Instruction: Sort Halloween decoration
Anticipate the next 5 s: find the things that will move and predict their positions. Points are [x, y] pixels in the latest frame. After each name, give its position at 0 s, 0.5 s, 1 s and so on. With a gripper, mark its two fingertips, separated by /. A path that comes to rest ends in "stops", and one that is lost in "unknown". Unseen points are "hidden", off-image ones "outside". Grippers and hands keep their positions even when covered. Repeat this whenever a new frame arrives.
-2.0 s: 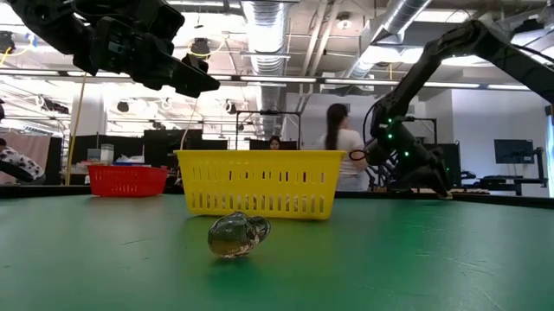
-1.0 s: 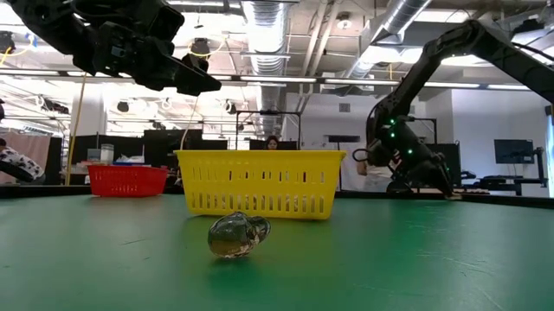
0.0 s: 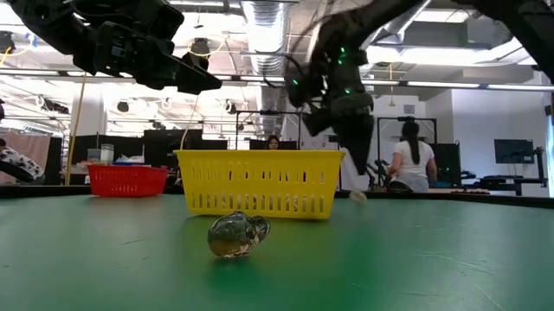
robot's left gripper: [220, 84]/[207, 78] [216, 92]/[202, 86] [218, 84]/[204, 75] [219, 81]/[205, 72] [218, 81]/[205, 73] [213, 65]/[200, 57] [206, 46]/[188, 32] [170, 15]/outside [279, 190]/[204, 200] [293, 225]/[243, 253] [262, 276]/[222, 300]
robot's right gripper: [371, 170]/[371, 172] [334, 140]/[333, 142] [338, 162]/[339, 162] [326, 211]/[326, 206] [338, 228]/[338, 225] [319, 129]/[319, 131] [254, 118]/[259, 125] [285, 66]/[293, 83] outside/[324, 4] outside outside

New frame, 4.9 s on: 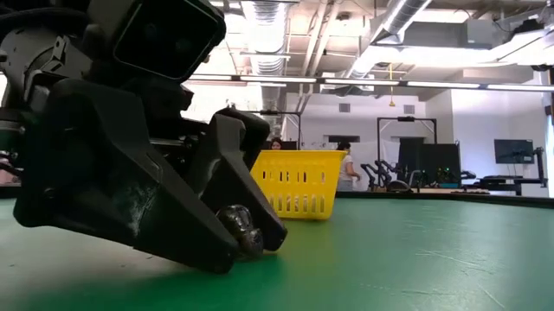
robot's left gripper: [280, 255]/[236, 280] [290, 218]/[275, 221] outside outside outside [403, 87]/[407, 106] [275, 38]/[265, 49] outside [153, 34]/[153, 34] [148, 39]/[148, 39] [153, 44]/[153, 44]
robot's right gripper: outside outside outside outside outside outside outside/[336, 1] [314, 65]/[314, 65] [513, 106]/[513, 106] outside outside

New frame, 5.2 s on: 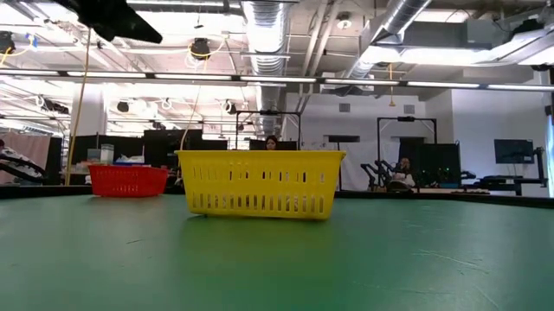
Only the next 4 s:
robot's left gripper: [161, 39]/[161, 39] [169, 44]/[169, 44] [160, 72]/[160, 72] [155, 94]/[155, 94] [148, 96]/[148, 96] [148, 124]/[148, 124] stops
robot's right gripper: [536, 3]/[535, 4] [403, 16]/[402, 17] [393, 95]/[392, 96] [405, 114]/[405, 114] [415, 105]/[414, 108] [418, 118]/[416, 120] [422, 131]/[421, 133] stops

